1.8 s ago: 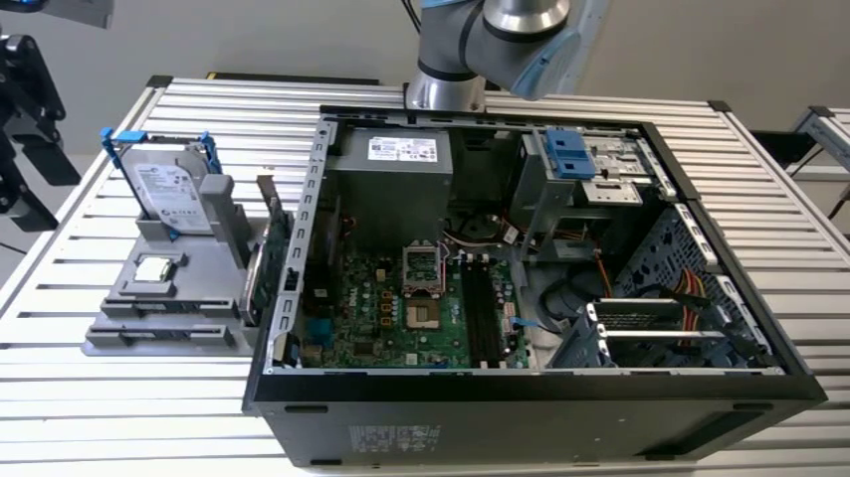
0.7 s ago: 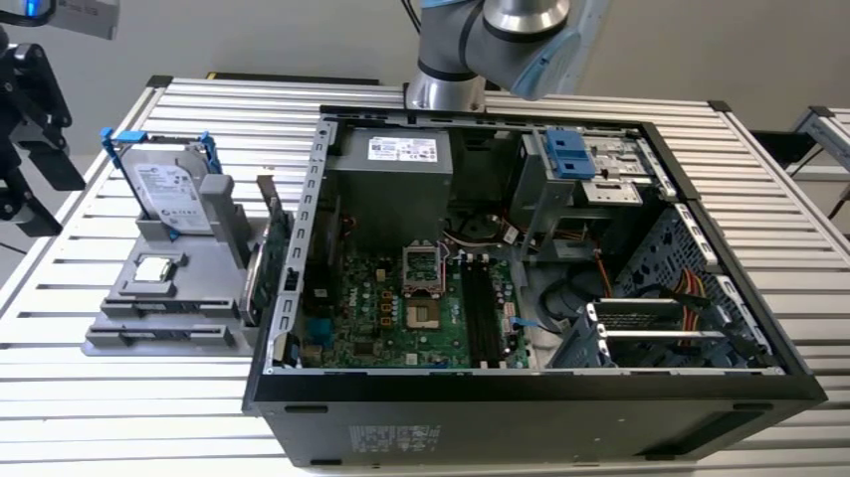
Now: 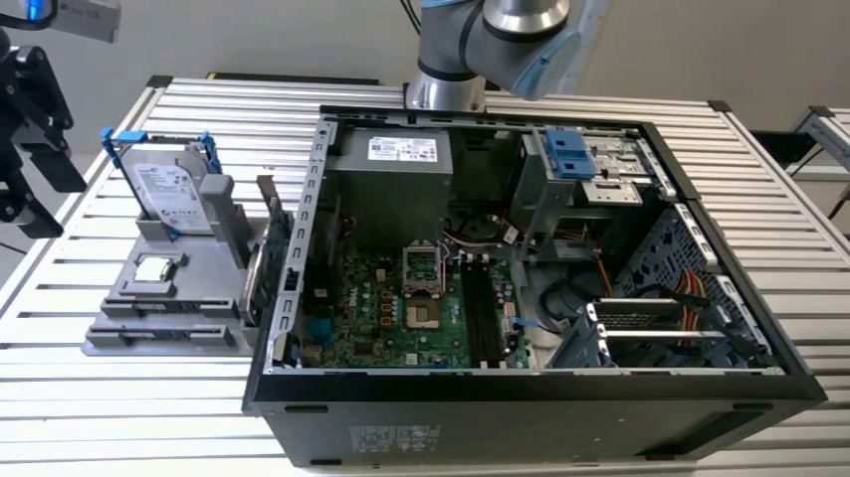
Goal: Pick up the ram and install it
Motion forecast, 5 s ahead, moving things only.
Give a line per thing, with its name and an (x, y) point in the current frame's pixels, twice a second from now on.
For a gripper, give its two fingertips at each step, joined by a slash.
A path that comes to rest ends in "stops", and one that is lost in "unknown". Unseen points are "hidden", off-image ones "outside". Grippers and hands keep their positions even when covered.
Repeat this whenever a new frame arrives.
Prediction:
gripper: (73, 163)/(28, 245) (76, 166)/(30, 249) (79, 169)/(32, 252) (82, 173)/(36, 255) (85, 177)/(40, 259) (87, 179)/(42, 261) (89, 182)/(45, 264) (91, 186)/(48, 267) (93, 189)/(50, 270) (95, 192)/(52, 273) (97, 195)/(55, 276)

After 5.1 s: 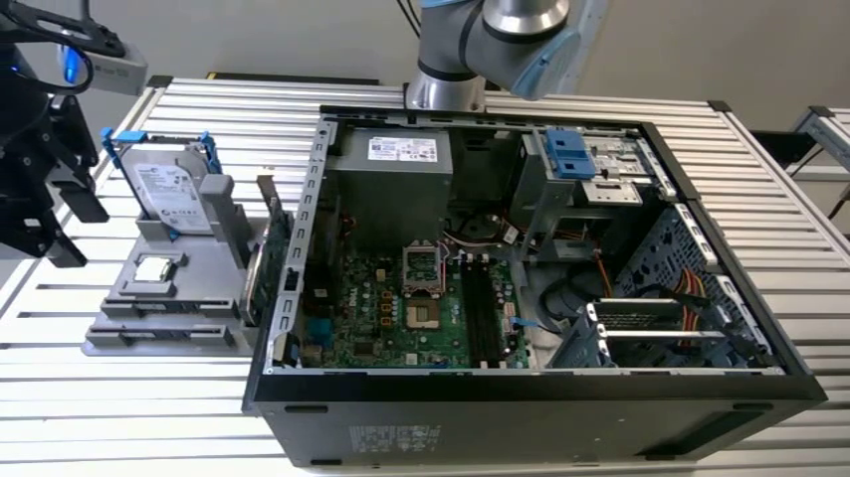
gripper: (97, 196)/(55, 276) (99, 199)/(58, 279) (102, 201)/(61, 281) (105, 203)/(65, 282) (108, 205)/(69, 283) (113, 208)/(75, 286) (118, 211)/(81, 289) (123, 214)/(86, 292) (127, 217)/(89, 294) stops

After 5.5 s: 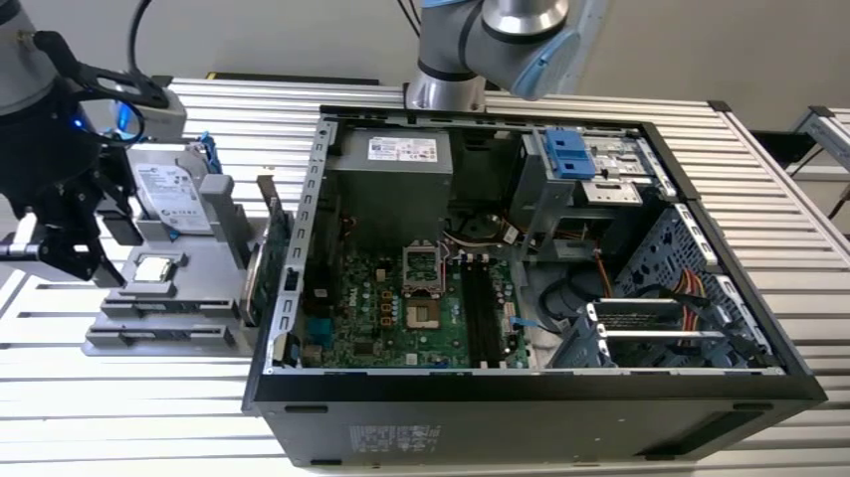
gripper: (134, 221)/(98, 296) (135, 223)/(99, 298) (137, 226)/(101, 301) (138, 229)/(103, 303) (139, 232)/(104, 306) (140, 232)/(105, 306) (140, 234)/(105, 308) (142, 237)/(107, 310) (143, 240)/(109, 313) (145, 244)/(110, 316) (146, 248)/(112, 320)

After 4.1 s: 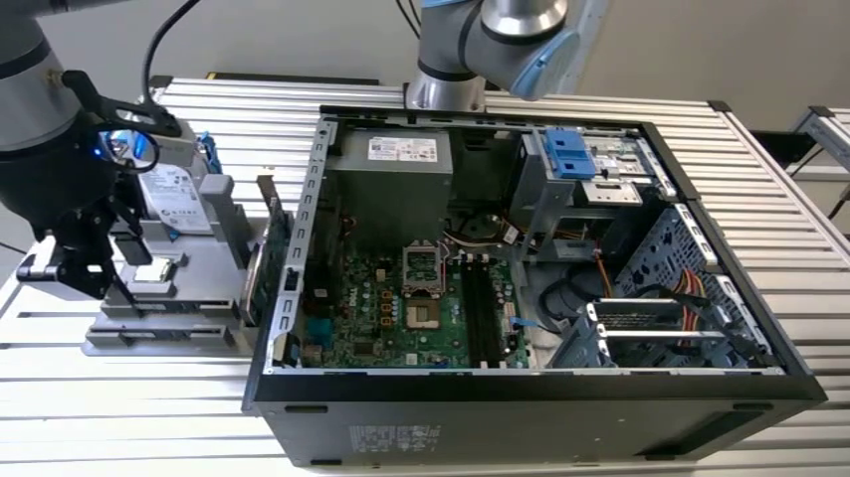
gripper: (144, 241)/(109, 314) (145, 245)/(111, 317) (146, 249)/(112, 321) (148, 253)/(113, 324) (150, 256)/(116, 327) (152, 258)/(118, 329) (154, 258)/(120, 330) (155, 260)/(122, 331) (156, 262)/(123, 333) stops

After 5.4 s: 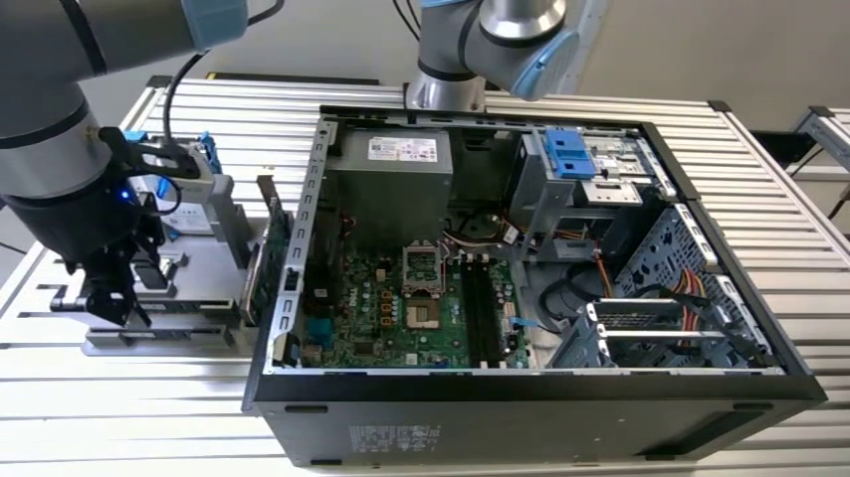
gripper: (161, 267)/(129, 338) (162, 269)/(130, 340) (163, 270)/(132, 341) (163, 271)/(132, 341) (165, 272)/(134, 343) (167, 275)/(136, 345) (169, 278)/(139, 348) (171, 282)/(141, 353) (173, 284)/(142, 354) stops

